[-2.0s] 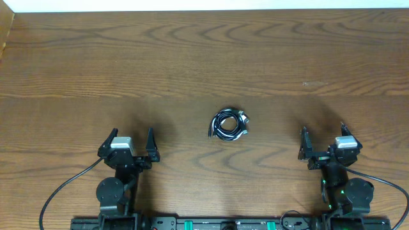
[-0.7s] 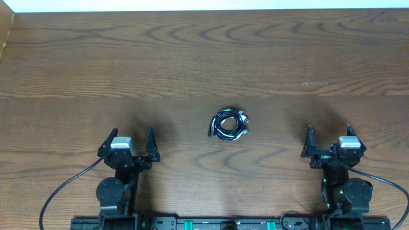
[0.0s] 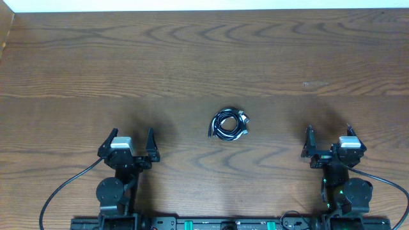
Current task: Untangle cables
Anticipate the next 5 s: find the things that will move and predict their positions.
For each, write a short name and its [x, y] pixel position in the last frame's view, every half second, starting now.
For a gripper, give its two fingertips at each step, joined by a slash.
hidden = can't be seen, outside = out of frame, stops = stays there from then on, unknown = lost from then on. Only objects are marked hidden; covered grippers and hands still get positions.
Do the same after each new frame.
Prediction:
long black cable: [228, 123] [228, 123] [228, 123] [228, 123] [228, 123] [228, 123] [228, 123] [229, 123] [231, 120] [230, 115] [226, 122]
white cable: [229, 125] [229, 125] [229, 125] [229, 125] [229, 125] [229, 125] [229, 125] [230, 125] [232, 122] [231, 117] [225, 126]
coiled black cable: [228, 125] [228, 125] [228, 125] [228, 125] [228, 125] [228, 125] [228, 125] [228, 124] [231, 122] [230, 116] [226, 125]
robot's left gripper: [117, 129]/[150, 129] [143, 130]/[170, 135] [147, 122]/[172, 139] [149, 127]/[176, 123] [177, 138]/[206, 136] [195, 127]/[224, 127] [209, 119]/[224, 118] [213, 117]/[225, 117] [218, 117]/[219, 117] [227, 89]/[228, 89] [231, 91]/[232, 92]

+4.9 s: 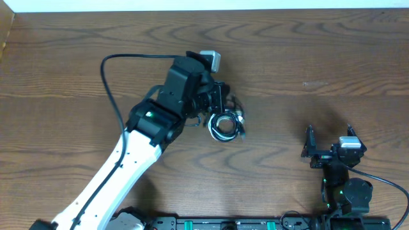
long black cable: [226, 122] [228, 121] [228, 121] [228, 121] [224, 121] [222, 122] [222, 122] [222, 122] [222, 122] [227, 120] [240, 112]
white cable: [225, 125] [224, 127] [224, 127] [224, 127] [221, 126] [220, 127] [220, 128] [220, 128] [220, 128] [226, 126] [242, 118]
coiled black cable: [226, 125] [226, 125] [226, 125] [226, 125] [222, 124] [220, 125] [220, 126] [220, 126] [220, 126] [226, 124] [241, 116]
robot's left gripper: [227, 88]/[228, 88] [232, 103]/[235, 104] [219, 125]/[235, 127] [219, 126]/[234, 131] [222, 121]/[230, 124] [235, 123]/[236, 123] [230, 99]/[247, 105] [216, 115]/[235, 122] [216, 120]/[233, 128] [224, 126]/[225, 127] [245, 105]/[246, 105]

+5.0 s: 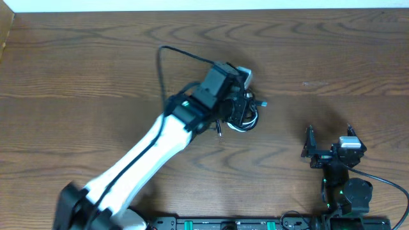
long black cable: [240, 112] [240, 110] [234, 119] [253, 123] [260, 124] [258, 123] [255, 121] [251, 119] [254, 119] [240, 114] [236, 114]
white cable: [242, 118] [242, 116] [235, 125] [252, 131] [259, 133] [257, 133] [254, 132] [251, 133] [256, 132] [270, 132] [274, 132]
coiled black cable: [241, 116] [241, 115] [235, 124] [254, 131] [261, 134] [259, 133] [256, 132] [251, 131] [256, 132] [270, 132] [273, 132]
robot's left gripper: [245, 105]/[246, 105] [245, 96]/[246, 96] [240, 105]/[241, 105] [258, 112]/[259, 113] [265, 115]/[266, 116] [263, 114]/[264, 115] [259, 109]/[260, 110] [260, 106]/[261, 107] [246, 100]/[248, 100] [199, 99]/[200, 99] [181, 106]/[182, 106]
robot's right gripper: [310, 128]/[347, 128] [310, 128]/[347, 128] [309, 127]/[345, 127] [277, 156]/[288, 135] [289, 147]/[306, 145] [284, 144]/[296, 150] [271, 130]/[295, 138] [253, 125]/[266, 127] [272, 132]/[272, 132] [288, 132]/[288, 132] [292, 130]/[293, 131]

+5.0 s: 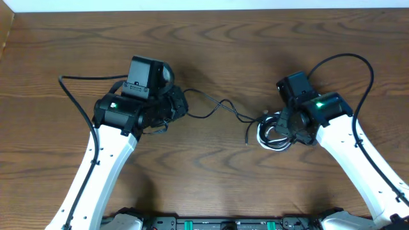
long black cable: [236, 114] [225, 119] [214, 110] [204, 100] [198, 88] [208, 83] [204, 86] [196, 89] [194, 95] [192, 93] [190, 100]
white cable: [274, 132] [279, 139] [253, 135] [227, 132] [210, 127] [213, 132] [214, 128] [217, 130] [217, 130] [215, 130] [245, 132]
coiled black cable: [273, 132] [277, 140] [251, 135] [225, 130] [207, 125] [211, 130] [212, 127] [215, 130] [214, 130] [212, 130] [243, 132]
robot's left gripper: [181, 106]/[182, 106] [164, 103]/[165, 103] [189, 58]/[190, 58] [173, 39]/[174, 39] [183, 28]/[183, 28] [196, 11]/[196, 11] [186, 2]/[186, 2] [171, 10]/[171, 9] [178, 31]/[178, 31] [175, 33]/[175, 33] [166, 39]/[166, 39]
robot's right gripper: [292, 130]/[293, 131] [295, 133]/[309, 139] [285, 125]/[305, 135] [279, 125]/[305, 137] [242, 119]/[270, 127] [225, 127]/[253, 132] [235, 133]/[259, 139] [251, 128]/[276, 136] [214, 128]/[237, 131] [206, 128]/[228, 129] [246, 136]/[246, 136]

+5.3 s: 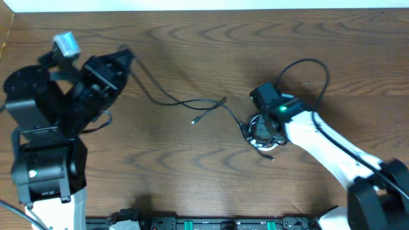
long black cable: [189, 104] [173, 112] [169, 119] [176, 122] [187, 123] [191, 119] [191, 120] [191, 120] [191, 120] [191, 120] [193, 116]
white cable: [263, 134] [283, 129] [289, 131] stops
coiled black cable: [263, 134] [283, 128] stops
robot's left gripper: [125, 56]/[126, 55] [62, 98]/[62, 97] [59, 102]/[59, 101] [81, 93]/[81, 91] [124, 90]/[125, 89] [120, 105]/[132, 95] [138, 103]/[154, 94] [162, 94]/[181, 91] [175, 95]/[198, 98] [184, 83]/[206, 87] [192, 87]/[201, 89]
robot's right gripper: [274, 130]/[274, 130] [305, 123]/[306, 124] [297, 117]/[315, 125] [266, 120]/[296, 126] [250, 120]/[277, 123] [238, 127]/[265, 127] [232, 127]/[259, 128] [272, 116]/[300, 125] [271, 124]/[300, 132] stops

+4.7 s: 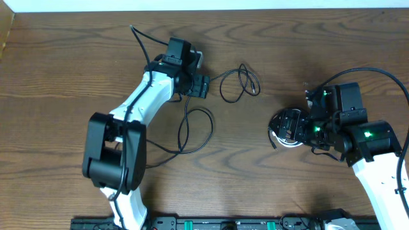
long black cable: [191, 120] [194, 113] [198, 81] [172, 89] [162, 96] [169, 95] [157, 82] [136, 90] [104, 103] [89, 112] [88, 119]
robot's left gripper: [186, 84]/[207, 89] [195, 84]/[198, 85] [190, 34]/[191, 34] [126, 16]/[127, 16] [127, 18]/[129, 18] [141, 49]/[142, 49] [118, 16]/[120, 16] [78, 57]/[79, 57] [20, 90]/[21, 89] outside [56, 107]/[63, 98]

